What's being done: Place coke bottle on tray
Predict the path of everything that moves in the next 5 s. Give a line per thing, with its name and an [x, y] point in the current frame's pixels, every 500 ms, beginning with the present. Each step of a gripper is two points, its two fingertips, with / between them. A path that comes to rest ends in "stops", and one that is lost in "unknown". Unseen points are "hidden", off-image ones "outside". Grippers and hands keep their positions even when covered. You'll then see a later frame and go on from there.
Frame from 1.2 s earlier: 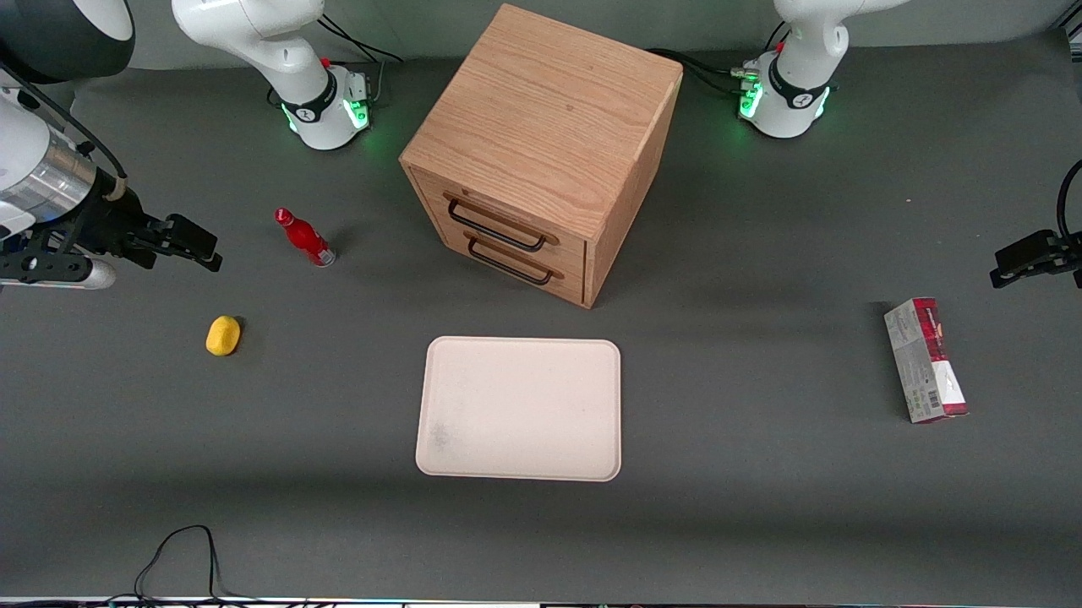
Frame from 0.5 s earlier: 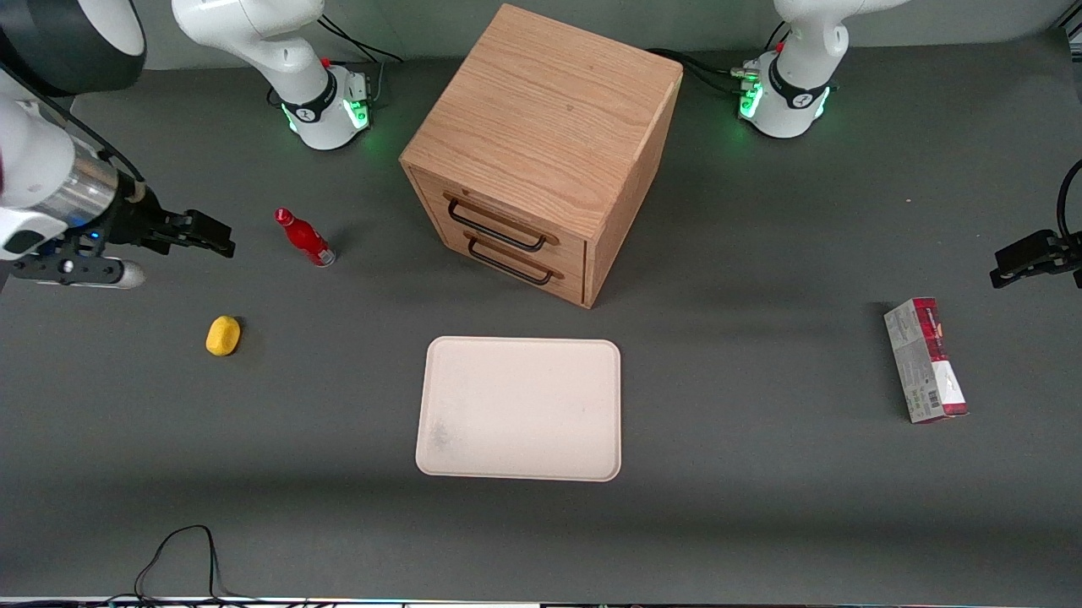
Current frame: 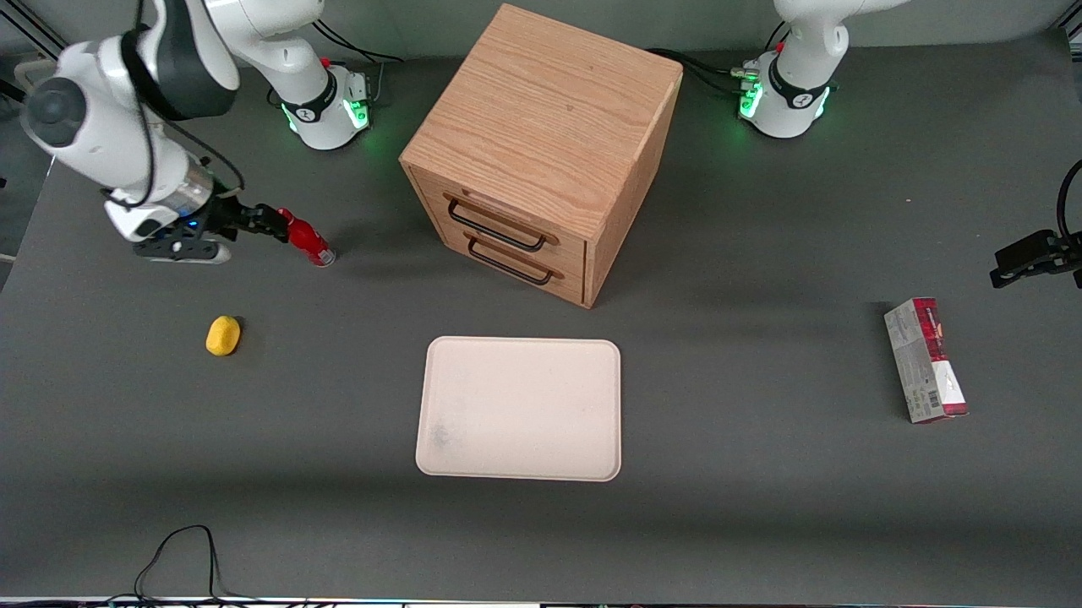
red coke bottle: [306, 238] [306, 238] [306, 238] [301, 241] [295, 245] [270, 252] [275, 298] [365, 385] [428, 443] [440, 448] [439, 448]
gripper: [236, 237]/[284, 239] [274, 224]/[317, 225] [277, 221]/[318, 222] [290, 223]/[306, 223] [282, 223]/[298, 223] [241, 228]/[261, 228] [241, 270]/[265, 268] [342, 366]/[365, 361] [405, 433]/[425, 429] [409, 432]/[433, 427] [384, 437]/[436, 428]

